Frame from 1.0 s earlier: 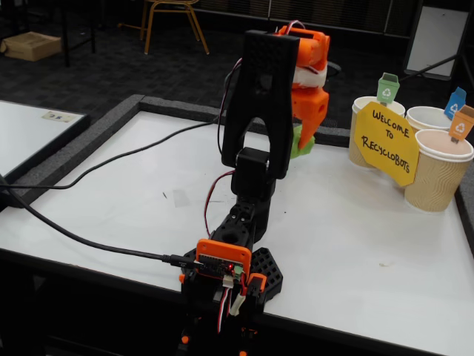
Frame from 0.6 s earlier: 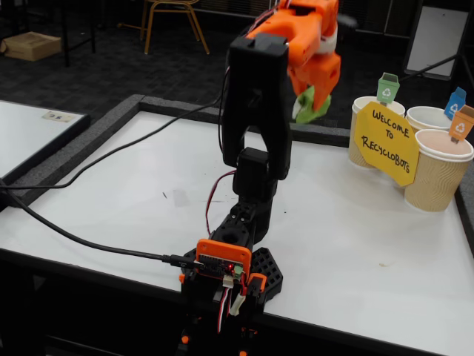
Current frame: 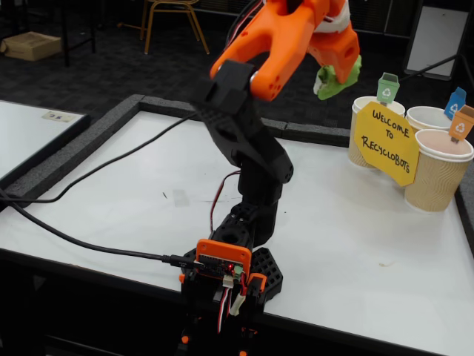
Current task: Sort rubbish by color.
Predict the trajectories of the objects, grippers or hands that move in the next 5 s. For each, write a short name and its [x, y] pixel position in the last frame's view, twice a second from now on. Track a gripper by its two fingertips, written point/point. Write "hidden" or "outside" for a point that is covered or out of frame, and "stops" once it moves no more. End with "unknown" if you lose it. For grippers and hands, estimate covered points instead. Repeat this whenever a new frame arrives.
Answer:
crumpled green paper: [338, 79] [354, 73] [378, 72] [400, 61] [393, 64] [388, 69] [389, 67] [385, 79] [381, 90] [379, 95] [379, 95]
gripper: [342, 82]/[340, 80] [358, 79]/[357, 78] [383, 80]/[381, 78] [408, 62]/[407, 61] [397, 63]/[395, 62] [392, 73]/[390, 71] [399, 59]/[397, 58] [399, 60]/[387, 53] [393, 71]/[392, 70] [374, 94]/[374, 94] [368, 92]/[368, 92]

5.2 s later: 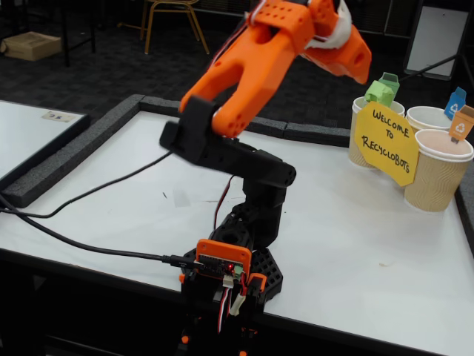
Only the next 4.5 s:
gripper: [363, 83]/[363, 83] [355, 68]/[355, 68] [317, 82]/[317, 82] [280, 143]/[280, 143] [276, 168]/[276, 168] [272, 182]/[272, 182] [269, 200]/[269, 200] stops

